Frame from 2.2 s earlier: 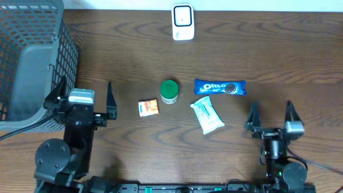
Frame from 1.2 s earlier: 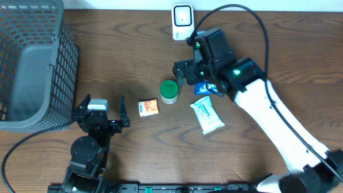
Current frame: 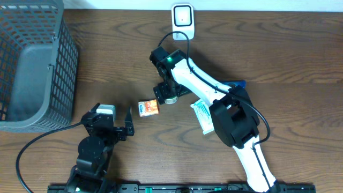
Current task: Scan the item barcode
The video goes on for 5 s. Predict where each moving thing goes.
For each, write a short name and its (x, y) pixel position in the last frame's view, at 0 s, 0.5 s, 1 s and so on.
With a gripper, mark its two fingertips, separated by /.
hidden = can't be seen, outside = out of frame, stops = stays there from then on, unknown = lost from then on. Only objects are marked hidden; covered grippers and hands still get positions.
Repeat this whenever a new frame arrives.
white jar with green lid: (169, 92) (174, 89) (174, 83) (174, 81) (173, 82) (175, 100) (180, 101) (189, 62) hidden (182, 10) hidden
robot's left gripper: (99, 104)/(129, 107) (97, 98)/(128, 102) (95, 96)/(126, 99) (100, 109)/(129, 113) (95, 135)/(122, 138) (93, 135)/(120, 138) stops
robot's right gripper: (164, 101)/(185, 93) (171, 102)/(184, 96) (167, 89)/(183, 83) (166, 89)/(182, 83) (166, 89)/(182, 84) (160, 101)/(177, 99) (167, 116)/(183, 118) (181, 43)/(197, 44) (177, 10)/(192, 11) (178, 11)/(193, 11) (233, 26)/(251, 29)

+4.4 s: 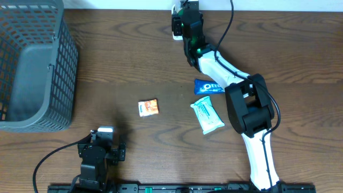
white jar with green lid: (182, 10) hidden hidden (334, 103) (338, 109) hidden (338, 109) stops
robot's left gripper: (91, 135)/(118, 138) (91, 135)/(118, 138) (91, 135)/(118, 138) (91, 135)/(118, 138) (90, 135)/(118, 138) (89, 136)/(117, 137) (80, 110)/(111, 109) (90, 107)/(119, 105) (98, 110)/(126, 111) stops
robot's right gripper: (176, 12)/(192, 11) (198, 25)/(215, 23) (315, 67)/(329, 79) (331, 103)/(342, 119) outside (272, 29)/(297, 45) (213, 42)/(241, 48) (201, 57)/(230, 59) (171, 85)/(197, 84) (135, 103)/(158, 98) (146, 107)/(158, 105)

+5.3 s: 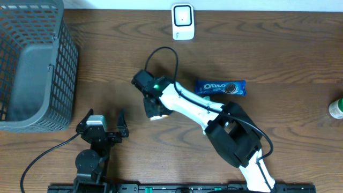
small orange packet: (158, 112) (182, 118) (185, 112) (172, 54) hidden hidden hidden (284, 63) (327, 95) (327, 93) (326, 92)
robot's left gripper: (92, 110)/(120, 110) (83, 112)/(111, 108) stops
robot's right gripper: (154, 112)/(165, 110) (179, 117)/(192, 117) (179, 118)/(193, 118) (168, 54)/(178, 52) (179, 1)/(190, 0) (179, 17)/(188, 16) (191, 27)/(201, 24) (284, 63)/(296, 64) (313, 80)/(336, 94) (250, 55)/(274, 62) (215, 80)/(232, 72)

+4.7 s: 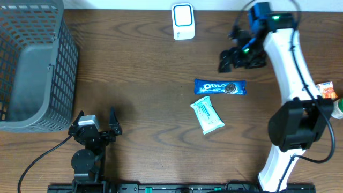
blue Oreo pack: (220, 87) (221, 88) (218, 89) (218, 89) (217, 90) (214, 96) (211, 101) (210, 102) (203, 106) (201, 90) hidden
pale teal wipes pack: (207, 115) (207, 115) (207, 115) (207, 115) (207, 115) (207, 117) (206, 119) (206, 120) (201, 125) (199, 127) (199, 127)
robot's right gripper: (218, 72)/(241, 68) (217, 87)/(233, 78) (215, 92)/(229, 77) (216, 89)/(230, 73) (216, 92)/(225, 80) (213, 92)/(213, 92) (192, 97)/(210, 87) (207, 101)/(220, 93) (206, 109)/(206, 109) (197, 91)/(197, 91) (191, 74)/(191, 74)

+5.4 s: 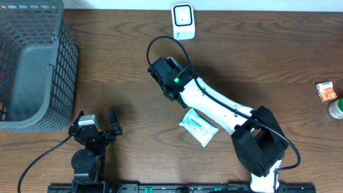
blue Oreo pack: hidden (175, 90) (178, 90) (180, 89) (180, 86) (179, 84) (181, 79) (180, 60) (180, 28) (189, 14) (191, 20)
robot's right gripper: (189, 80)/(189, 80) (181, 97)/(181, 97) (165, 92)/(165, 92) (186, 91)/(186, 91) (180, 85)/(180, 85) (183, 79)/(183, 79) (188, 74)/(188, 74) (182, 54)/(182, 54) (187, 19)/(187, 19) outside (199, 19)/(199, 19)

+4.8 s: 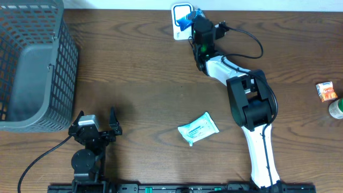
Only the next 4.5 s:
blue Oreo pack: (191, 19) (190, 20) (229, 43) (280, 105) (305, 105) (306, 116) (306, 122) stops
robot's right gripper: (199, 18)/(199, 18) (199, 18)/(199, 18) (235, 35)/(235, 35) (284, 95)/(284, 95) (314, 101)/(314, 101) (325, 91)/(320, 113) (262, 61)/(278, 84) (182, 107)/(204, 94) (185, 117)/(207, 119) (187, 123)/(205, 133)

